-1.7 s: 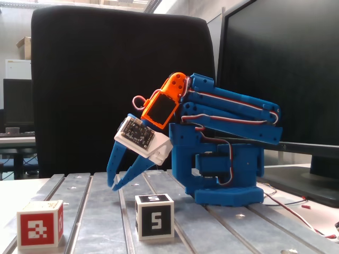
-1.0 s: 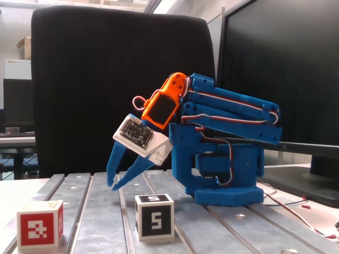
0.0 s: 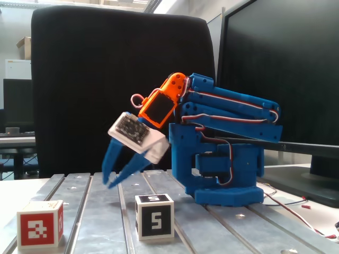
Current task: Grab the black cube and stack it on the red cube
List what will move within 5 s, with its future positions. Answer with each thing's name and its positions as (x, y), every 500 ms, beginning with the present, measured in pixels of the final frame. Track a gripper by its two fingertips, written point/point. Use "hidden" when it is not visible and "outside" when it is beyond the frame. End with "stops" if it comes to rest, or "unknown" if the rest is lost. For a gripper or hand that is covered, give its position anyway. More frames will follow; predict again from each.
gripper: (102, 185)/(102, 185) (96, 178)/(95, 178) (92, 156)/(92, 156) (79, 154)/(78, 154) (96, 174)/(96, 174) (132, 163)/(132, 163) (155, 171)/(155, 171) (137, 180)/(137, 180) (135, 185)/(135, 185) (152, 190)/(152, 189) (153, 194)/(150, 191)

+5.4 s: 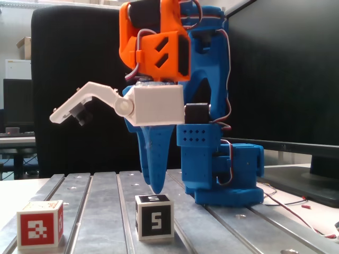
black cube with white markers: (155, 217) (155, 217) (155, 217) (155, 217) (155, 217) (155, 218) (155, 217) (153, 212) (150, 206) (136, 184) (105, 167)
gripper: (152, 197)/(148, 191) (151, 202)/(146, 194) (152, 212)/(147, 203) (159, 226)/(153, 213) (161, 230)/(154, 217) (161, 230)/(155, 220) (160, 230)/(156, 222) (160, 230)/(156, 222) (155, 215)/(150, 207) (137, 190)/(135, 185) (105, 173)/(105, 170)

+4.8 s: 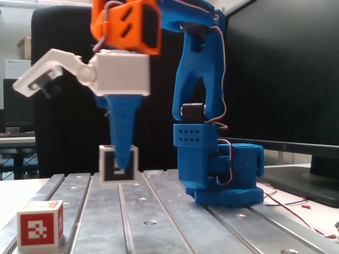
black cube with white markers: (119, 165) (85, 171) (64, 175) (43, 180) (40, 183) (37, 185) (38, 186) (42, 186) (41, 186) stops
gripper: (114, 171)/(113, 168) (81, 181)/(84, 176) (49, 187)/(56, 182) (34, 190)/(42, 185) (32, 191)/(40, 186) (26, 198)/(35, 192) (33, 197)/(41, 191) (36, 197)/(43, 191) (33, 198)/(41, 192) stops

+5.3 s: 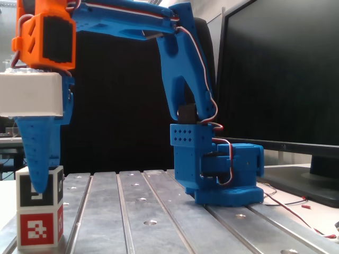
gripper: (32, 197)/(44, 187) (29, 192)/(42, 183) (30, 151)/(43, 148) (27, 147)/(32, 145) (43, 130)/(41, 129) (41, 124)/(41, 124) (40, 133)/(40, 133) (62, 158)/(62, 158) (79, 163)/(79, 163) (85, 167)/(85, 167) (98, 182)/(98, 182)

